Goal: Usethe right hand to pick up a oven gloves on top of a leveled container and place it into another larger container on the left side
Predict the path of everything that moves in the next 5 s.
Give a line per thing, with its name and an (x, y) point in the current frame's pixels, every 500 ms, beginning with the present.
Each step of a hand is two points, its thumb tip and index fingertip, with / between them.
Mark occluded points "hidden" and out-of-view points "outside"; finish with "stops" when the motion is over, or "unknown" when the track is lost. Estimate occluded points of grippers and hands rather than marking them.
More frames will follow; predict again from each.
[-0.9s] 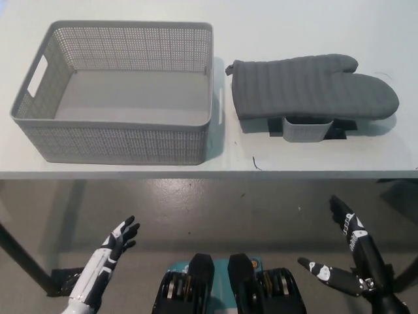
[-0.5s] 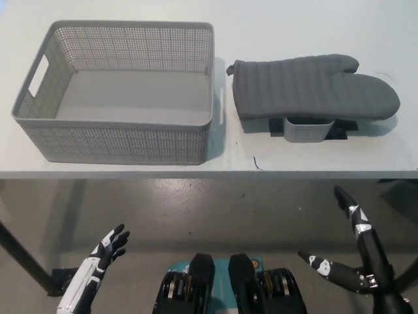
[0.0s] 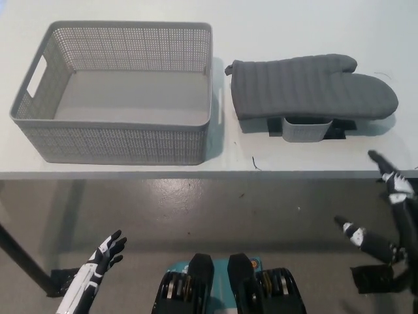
grey quilted oven mitt: (310, 89) (310, 89) (310, 89) (310, 89) (310, 89) (310, 89) (311, 74) (305, 61) hidden hidden hidden
left robot hand: (122, 257)/(120, 231) (118, 257)/(116, 231) (111, 258)/(108, 232) (111, 257)/(108, 232) (111, 257)/(108, 232) (110, 257)/(107, 232) (110, 258)/(107, 232) (110, 258)/(107, 232) (108, 257)/(106, 231) (109, 256)/(108, 231) (114, 257)/(115, 232)
right robot hand: (336, 219)/(370, 152) (372, 141)/(394, 65) (379, 117)/(389, 40) (371, 127)/(377, 55) (358, 122)/(358, 51) (348, 117)/(343, 67) (346, 106)/(339, 81) (345, 87)/(339, 54) outside outside outside

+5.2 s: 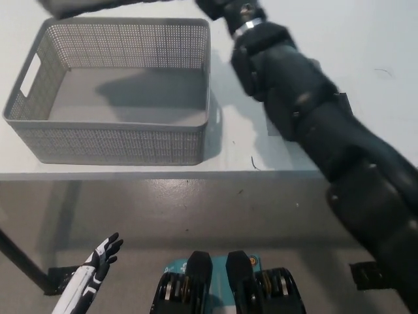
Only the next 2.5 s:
grey quilted oven mitt: (114, 2) (82, 12) (106, 71) (127, 96) stops
left robot hand: (117, 258)/(118, 234) (123, 261)/(125, 236) (126, 261)/(128, 237) (126, 263)/(129, 238) (126, 268)/(129, 243) (127, 271)/(129, 245)

